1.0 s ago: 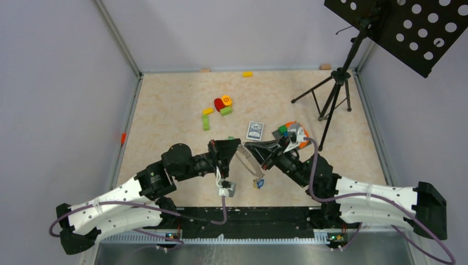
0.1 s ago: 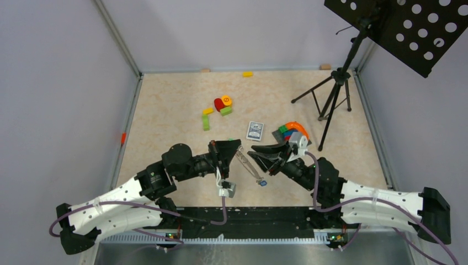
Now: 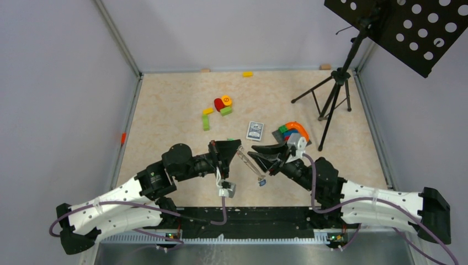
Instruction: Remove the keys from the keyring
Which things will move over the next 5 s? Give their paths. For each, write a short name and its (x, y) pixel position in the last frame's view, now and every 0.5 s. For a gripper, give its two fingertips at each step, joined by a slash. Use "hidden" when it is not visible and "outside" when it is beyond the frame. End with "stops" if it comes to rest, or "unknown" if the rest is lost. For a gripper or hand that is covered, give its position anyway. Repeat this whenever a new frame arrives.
large grey metal keyring: (250, 163) (249, 167) (247, 170) (246, 170) (248, 166) (248, 163) (248, 162) (250, 163) (243, 178) (241, 183) (241, 183)
key with blue tag: (262, 182) (261, 186) (255, 189) (253, 188) (258, 185) (257, 184) (256, 184) (258, 186) (249, 205) (245, 212) (245, 212)
robot's right gripper: (249, 151)/(252, 147) (243, 154)/(246, 149) (242, 154)/(244, 148) (241, 151)/(242, 149) (242, 149)/(242, 149) (244, 145)/(244, 145) (244, 143)/(244, 143) (247, 141)/(248, 141) (251, 141)/(252, 140) (261, 147)/(264, 146) (273, 160)/(278, 160)

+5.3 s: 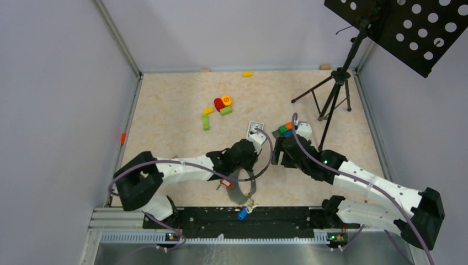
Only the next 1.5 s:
robot's left gripper: (255, 158)/(257, 159) (243, 146)/(260, 153) (215, 137)/(235, 141) unknown
robot's right gripper: (273, 155)/(289, 157) (283, 156)/(303, 159) (275, 157)/(296, 158) unknown

